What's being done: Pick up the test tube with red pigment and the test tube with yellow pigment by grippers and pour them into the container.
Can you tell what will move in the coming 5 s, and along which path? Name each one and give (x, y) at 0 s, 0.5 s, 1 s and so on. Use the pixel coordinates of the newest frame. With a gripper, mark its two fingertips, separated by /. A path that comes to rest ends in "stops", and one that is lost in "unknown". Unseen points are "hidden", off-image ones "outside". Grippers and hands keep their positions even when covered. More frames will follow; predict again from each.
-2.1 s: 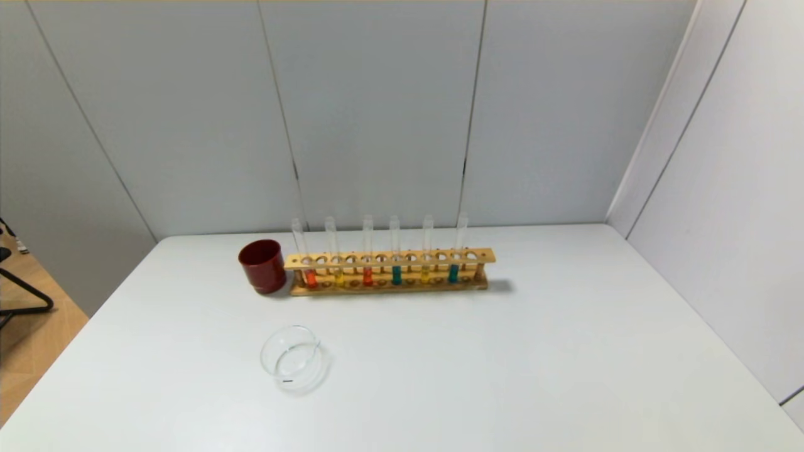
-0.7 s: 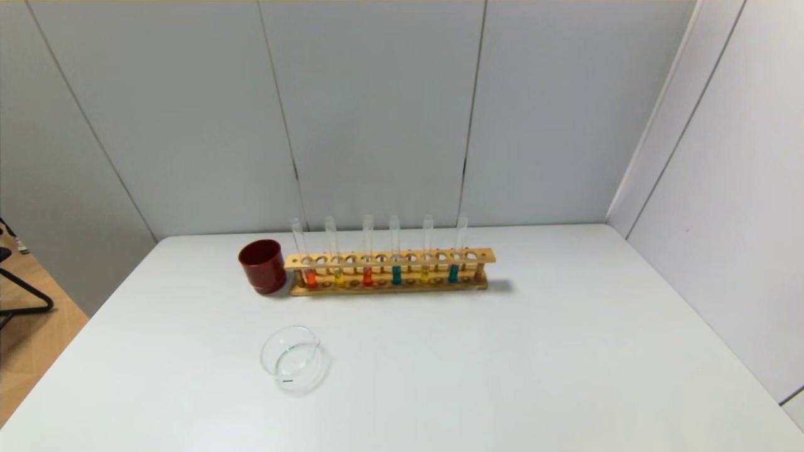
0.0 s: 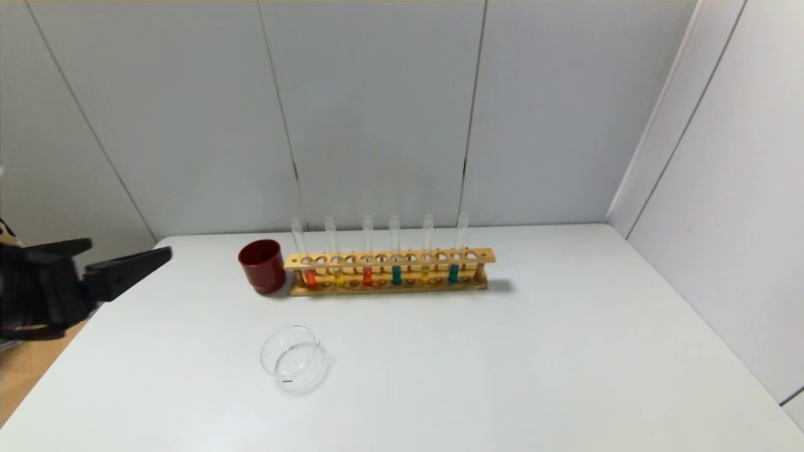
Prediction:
test tube with red pigment: (304, 254) (304, 254) (304, 254) (304, 254) (304, 254) (303, 254) (302, 253) (298, 242) (285, 213) (257, 200) (219, 209)
robot's left gripper: (93, 237)/(166, 242) (194, 218)/(249, 222) (257, 231)/(304, 237) (271, 238)/(315, 244) (274, 237)/(317, 242) (286, 239)/(315, 243) (302, 243)/(308, 244) (298, 233)/(305, 235) (286, 198)/(293, 199) (244, 178)/(252, 181) (226, 196)/(234, 201)

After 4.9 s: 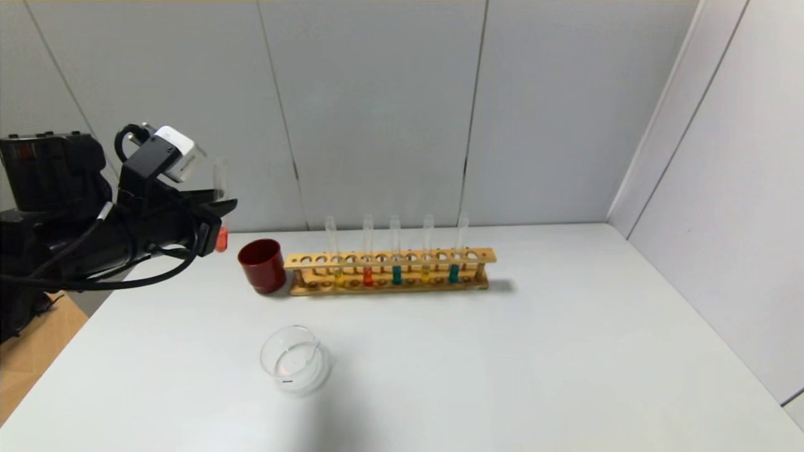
test tube with red pigment: (220, 205) (213, 238) (192, 270) (188, 309) (195, 323) (204, 322) (206, 320) (220, 311) (234, 305) stops
robot's left gripper: (223, 192)/(231, 197) (204, 224)/(213, 230) (193, 256)/(201, 264) (192, 303)/(199, 312) (203, 316)/(206, 326) (210, 317)/(213, 327) (209, 314)/(210, 325) (227, 302)/(227, 312) (239, 297)/(238, 306) stops

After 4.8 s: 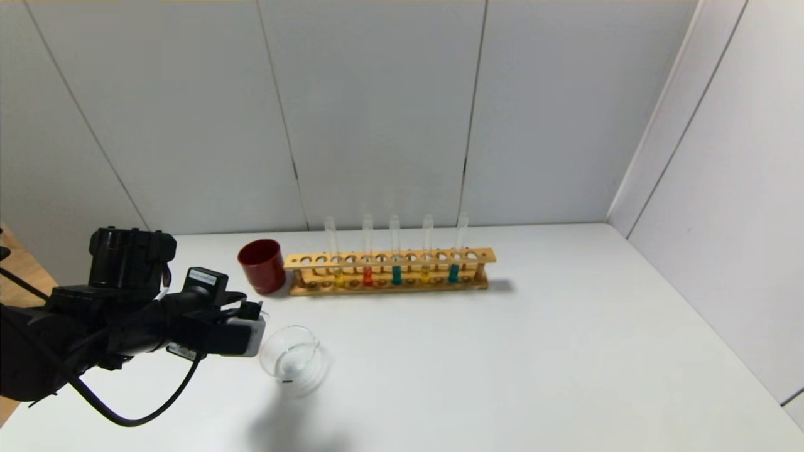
test tube with red pigment: (235, 303) (238, 302) (244, 302) (249, 303) (250, 298) (248, 292) (248, 289) (253, 289) (254, 282) (257, 275) (260, 271)
robot's left gripper: (240, 295)/(238, 305) (242, 297)/(239, 306) (250, 289)/(247, 298) (254, 294)/(251, 303) (260, 287)/(256, 295) (257, 286)/(253, 293) (256, 287)/(252, 294) (262, 284)/(258, 291) (262, 280)/(257, 286) (264, 274)/(259, 280) (269, 269)/(264, 274)

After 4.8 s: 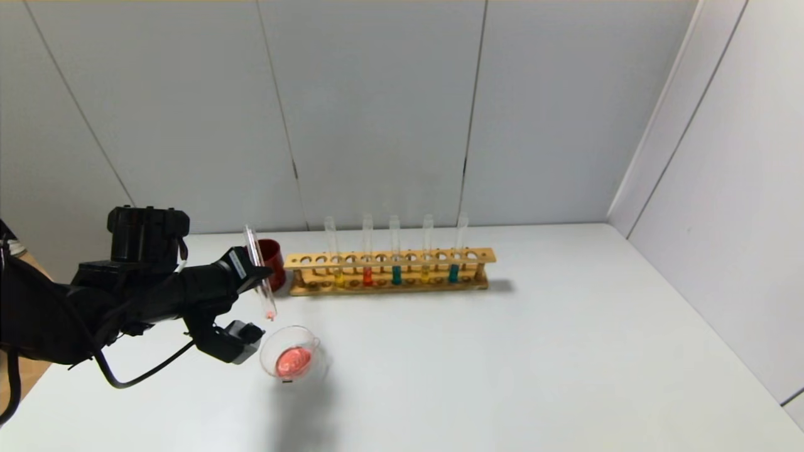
test tube with red pigment: (260, 272) (261, 269) (261, 265) (266, 261) (276, 251) (279, 245) (261, 237) (242, 220) (226, 197) (243, 192) (254, 201)
robot's left gripper: (268, 271)/(263, 276) (269, 267)/(263, 272) (268, 264)/(262, 268) (272, 265)/(266, 269) (281, 253)/(275, 256) (289, 249)/(282, 251) (277, 245)/(271, 248) (225, 213)/(222, 222) (212, 194)/(219, 203) (244, 175)/(253, 178) (251, 188)/(259, 189)

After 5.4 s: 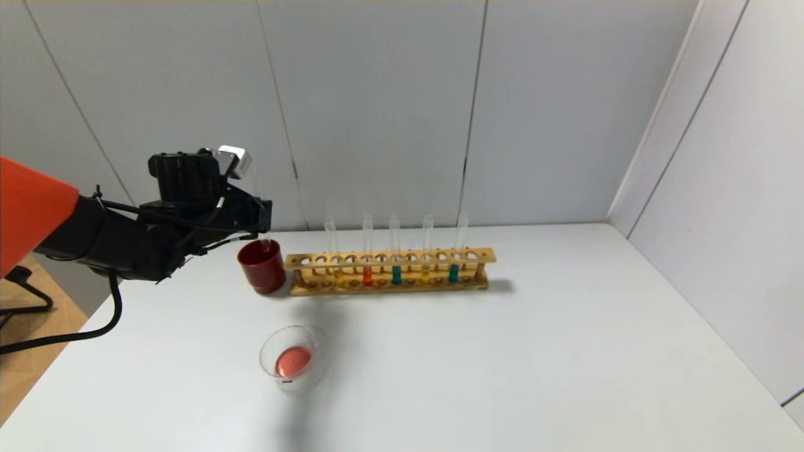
test tube with red pigment: (261, 215) (262, 226) (264, 236) (265, 245) (265, 246) (265, 246) hidden hidden hidden hidden hidden
robot's left gripper: (260, 197)/(267, 198) (260, 210)/(267, 211) (263, 218)/(270, 219) (259, 218)/(274, 220) (242, 211)/(286, 219) (230, 207)/(282, 219) (256, 234)/(312, 243) (287, 245)/(339, 255) (301, 241)/(349, 248) (307, 242)/(352, 249) (311, 241)/(354, 247)

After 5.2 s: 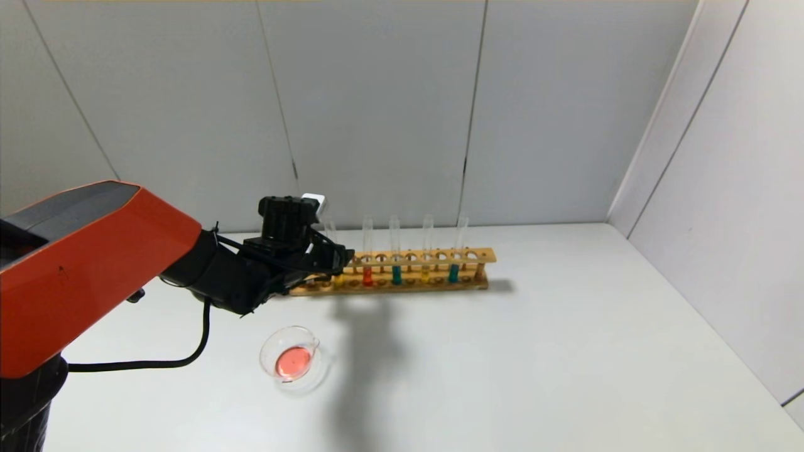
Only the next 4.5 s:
test tube with yellow pigment: (335, 252) (336, 251) (336, 233) (326, 190) (296, 163) (276, 183) (259, 210) (244, 235) (240, 254) (233, 267)
robot's left gripper: (318, 242)/(352, 247) (335, 245)/(342, 246) (335, 228)/(342, 229) (326, 181)/(334, 182) (297, 150)/(306, 152) (245, 179)/(255, 183) (231, 202)/(238, 209) (245, 228)/(251, 235) (241, 253)/(246, 261) (236, 249)/(240, 258)

